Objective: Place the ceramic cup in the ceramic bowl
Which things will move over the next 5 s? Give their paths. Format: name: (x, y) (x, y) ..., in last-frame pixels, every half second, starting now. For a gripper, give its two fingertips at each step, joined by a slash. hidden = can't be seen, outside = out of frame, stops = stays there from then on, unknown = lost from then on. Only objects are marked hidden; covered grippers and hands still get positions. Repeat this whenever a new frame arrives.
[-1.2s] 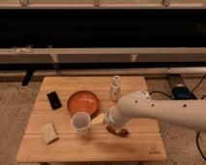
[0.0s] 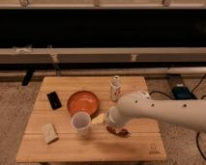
white cup: (82, 123) (82, 123) (82, 123) (82, 123) (82, 124) (82, 123) (84, 123) (85, 118) (83, 102) (79, 97) (78, 98)
robot's right gripper: (93, 124)/(115, 130) (93, 124)/(115, 130) (93, 124)/(115, 129) (87, 119)/(110, 120) (81, 120)/(104, 117) (84, 121)/(100, 119) (92, 122)/(95, 122) (93, 116)/(94, 116) (92, 101)/(93, 101) (85, 96)/(88, 96) (78, 98)/(92, 97)

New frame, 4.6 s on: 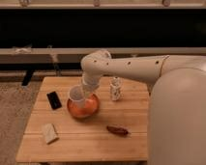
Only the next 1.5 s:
white cup: (78, 96) (78, 98) (78, 99) (81, 99)
robot's right gripper: (84, 97)/(88, 96) (76, 98)/(93, 97) (75, 99)/(95, 97) (75, 96)/(96, 94)

